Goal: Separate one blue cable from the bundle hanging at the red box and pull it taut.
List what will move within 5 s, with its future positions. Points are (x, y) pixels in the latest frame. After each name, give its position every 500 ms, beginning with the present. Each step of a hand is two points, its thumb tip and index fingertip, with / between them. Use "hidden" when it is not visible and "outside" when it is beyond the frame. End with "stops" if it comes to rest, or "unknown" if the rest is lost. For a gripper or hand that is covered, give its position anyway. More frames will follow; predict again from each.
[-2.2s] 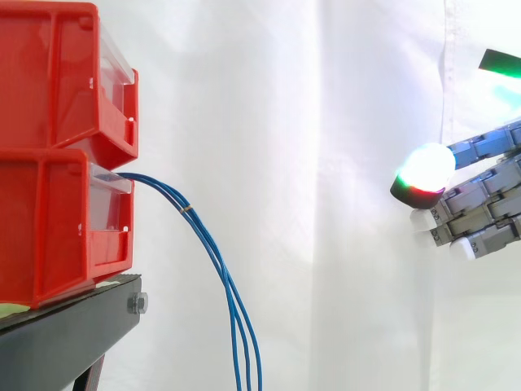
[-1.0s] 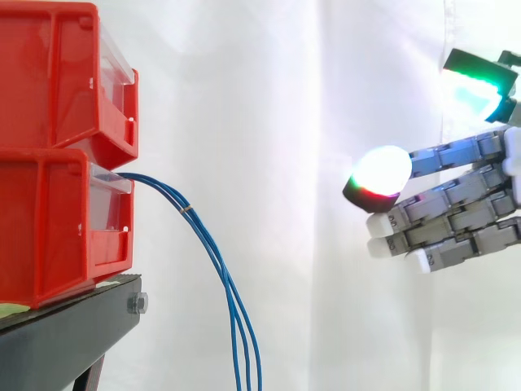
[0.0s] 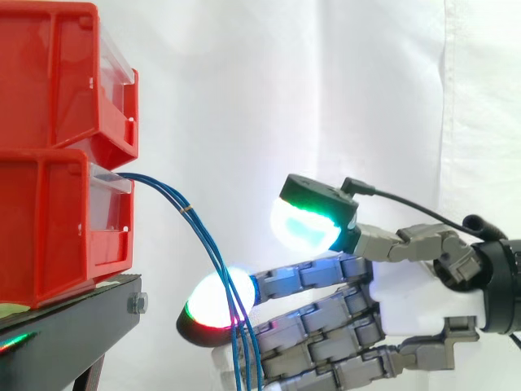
blue cable: (220, 255) (220, 255) (220, 255) (222, 255) (224, 254) (226, 253) (234, 250) (244, 243) (263, 232) (290, 212) (304, 191)
blue cable with yellow tie: (217, 257) (217, 257) (217, 257) (220, 257) (221, 257) (223, 256) (231, 253) (240, 246) (257, 236) (284, 215) (300, 193)
blue cable: (212, 257) (212, 257) (212, 257) (216, 257) (217, 257) (219, 256) (227, 251) (236, 244) (247, 233) (269, 213) (288, 194)
five-fingered robot hand: (282, 238)/(214, 279) (268, 257)/(187, 318) (248, 241)/(167, 296) (241, 222)/(169, 279) (239, 215)/(181, 266) (237, 207)/(194, 249) (233, 200)/(203, 233) (226, 202)/(207, 216) (232, 202)/(216, 200) (244, 175)/(232, 179) (250, 147)/(247, 162)

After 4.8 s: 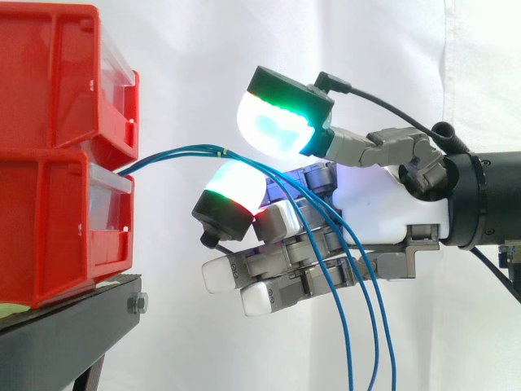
blue cable: (309, 192) (297, 188) (301, 188) (305, 187) (301, 185) (303, 182) (303, 181) (296, 182) (296, 182) (303, 182) (306, 183)
blue cable with yellow tie: (304, 195) (294, 191) (297, 190) (300, 189) (296, 188) (300, 184) (300, 184) (293, 187) (290, 191) (294, 191) (296, 191)
blue cable: (288, 195) (288, 191) (289, 191) (289, 191) (268, 206) (231, 235) (218, 246) stops
five-fingered robot hand: (249, 142)/(246, 163) (252, 155)/(250, 161) (254, 155)/(253, 162) (256, 155)/(256, 163) (254, 153)/(255, 161) (252, 147)/(252, 157) (249, 145)/(252, 155) (256, 155)/(253, 157) (261, 158)/(253, 158) (250, 143)/(253, 159) (246, 141)/(253, 159)

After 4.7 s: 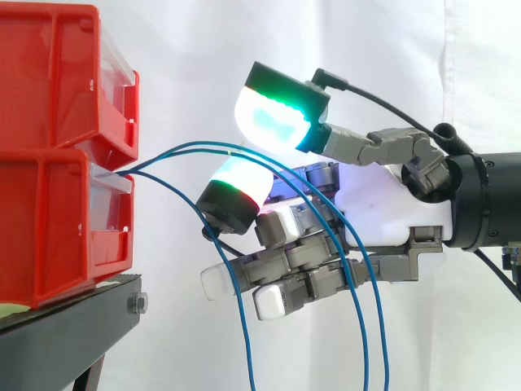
blue cable with yellow tie: (296, 191) (296, 191) (294, 194) (291, 197) (290, 195) (289, 193) (286, 196) (284, 198) (283, 198) (272, 207) (254, 221)
blue cable: (219, 247) (219, 247) (217, 248) (215, 248) (214, 248) (216, 248) (213, 250) (210, 252) (210, 252) (201, 255) (197, 257)
five-fingered robot hand: (246, 137)/(253, 159) (247, 144)/(254, 159) (246, 150)/(251, 160) (246, 152)/(250, 161) (246, 149)/(250, 158) (245, 145)/(249, 154) (245, 146)/(249, 155) (245, 147)/(250, 156) (245, 146)/(250, 155) (247, 148)/(256, 158) (257, 154)/(268, 164)

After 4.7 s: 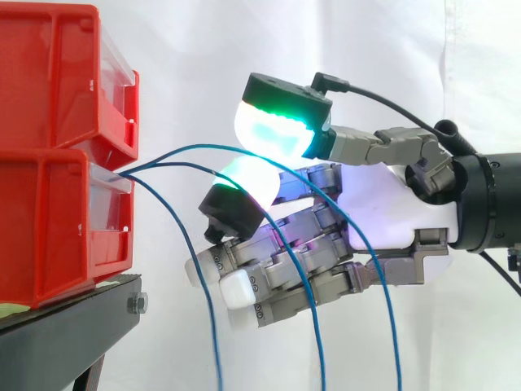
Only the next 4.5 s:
blue cable: (309, 184) (316, 188) (322, 191) (325, 190) (323, 181) stops
blue cable with yellow tie: (265, 213) (248, 225) (231, 237) (220, 245) stops
blue cable: (195, 257) (199, 257) (203, 257) stops
five-fingered robot hand: (249, 149)/(260, 160) (262, 158)/(273, 167) (275, 166)/(286, 174) (282, 167)/(293, 175) (279, 158)/(290, 166) stops

